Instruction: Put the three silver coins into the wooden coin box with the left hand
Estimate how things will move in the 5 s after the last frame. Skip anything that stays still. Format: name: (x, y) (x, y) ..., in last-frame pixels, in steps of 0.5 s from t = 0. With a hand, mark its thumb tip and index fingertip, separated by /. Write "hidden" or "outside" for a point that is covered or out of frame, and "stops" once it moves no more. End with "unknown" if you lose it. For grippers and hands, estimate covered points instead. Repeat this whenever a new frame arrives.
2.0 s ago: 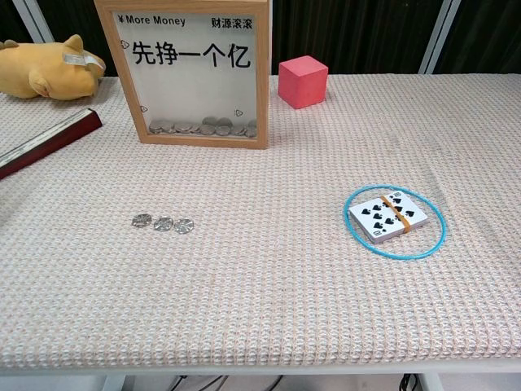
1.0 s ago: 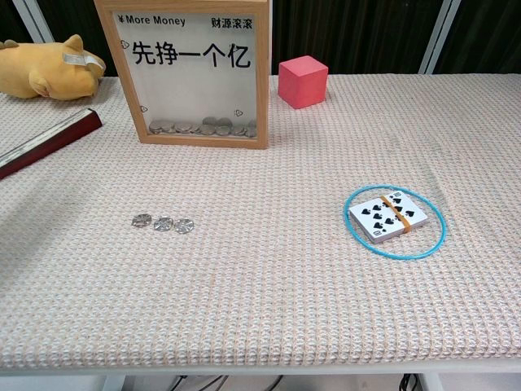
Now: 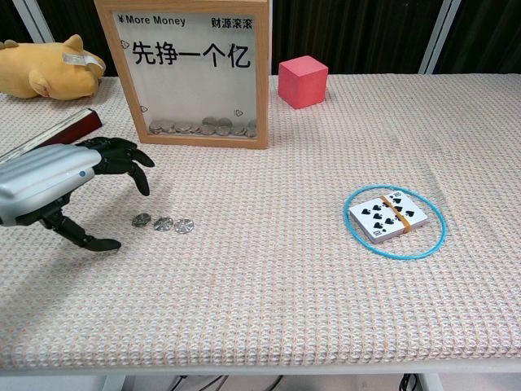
silver coin: (142, 220) (142, 220) (142, 220) (142, 220) (142, 221) (147, 221) (152, 222) (151, 221) (152, 220) (147, 216) (145, 214)
left robot hand: (120, 245)/(147, 194) (126, 235)/(141, 201) (133, 236)/(142, 209) (135, 231)/(144, 214) (134, 227)/(143, 217) (137, 227)/(151, 219) (140, 228)/(154, 218) (144, 225)/(154, 215) (147, 223)/(151, 210) (143, 218)/(146, 211) (144, 216)/(141, 212)

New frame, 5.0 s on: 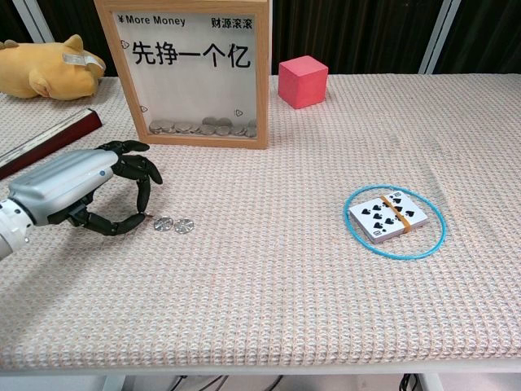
silver coin: (145, 214) (137, 178) (97, 72) hidden hidden hidden (179, 78) (175, 126) stops
left robot hand: (144, 216)/(141, 212) (135, 180)/(131, 175) (91, 75)/(87, 68) outside outside outside outside (144, 89)/(171, 56) (118, 232)/(157, 164) (142, 254)/(173, 200) (142, 245)/(163, 206)

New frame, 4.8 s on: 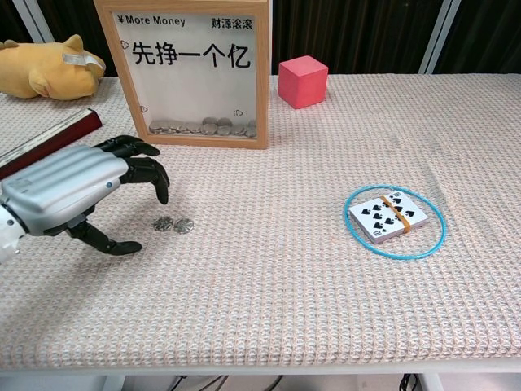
silver coin: (164, 224) (164, 224) (164, 224) (164, 224) (164, 224) (162, 225) (161, 226) (161, 225) (160, 222) (161, 215) (141, 153)
left robot hand: (141, 247)/(164, 203) (144, 242)/(162, 212) (149, 239)/(166, 217) (152, 237)/(168, 220) (153, 235)/(169, 221) (157, 232)/(169, 224) (162, 229)/(171, 219) (164, 228)/(173, 210) (163, 224)/(167, 210) (161, 217)/(162, 210) (140, 155)/(140, 150)

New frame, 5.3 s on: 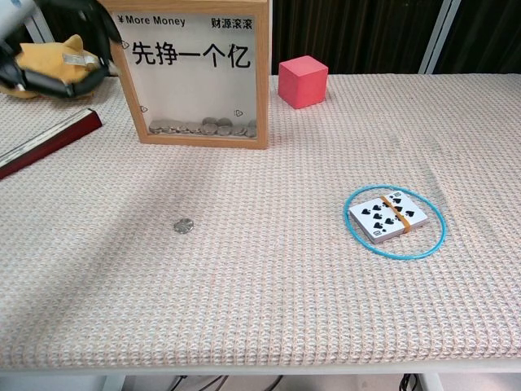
silver coin: (111, 68) hidden hidden hidden hidden hidden hidden hidden (197, 125) stops
left robot hand: (107, 71)/(106, 64) outside outside outside outside (168, 0)/(171, 0) (169, 0)/(173, 0) (184, 4)/(195, 0) (174, 76)/(200, 44) (147, 207)/(186, 141) (165, 247)/(198, 197)

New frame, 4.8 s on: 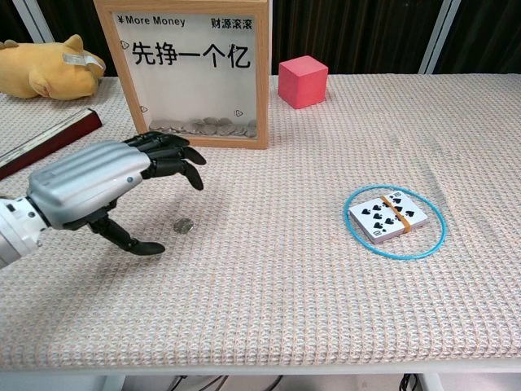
silver coin: (184, 226) (184, 226) (184, 226) (183, 226) (183, 227) (180, 231) (180, 231) (180, 230) (184, 224) (165, 169) hidden
left robot hand: (164, 249)/(201, 189) (166, 244)/(193, 208) (167, 242)/(188, 221) (168, 239)/(189, 224) (172, 235)/(190, 226) (180, 233)/(186, 226) (182, 233)/(189, 217) (184, 232)/(188, 219) (185, 226)/(185, 220) (165, 171)/(163, 166) outside

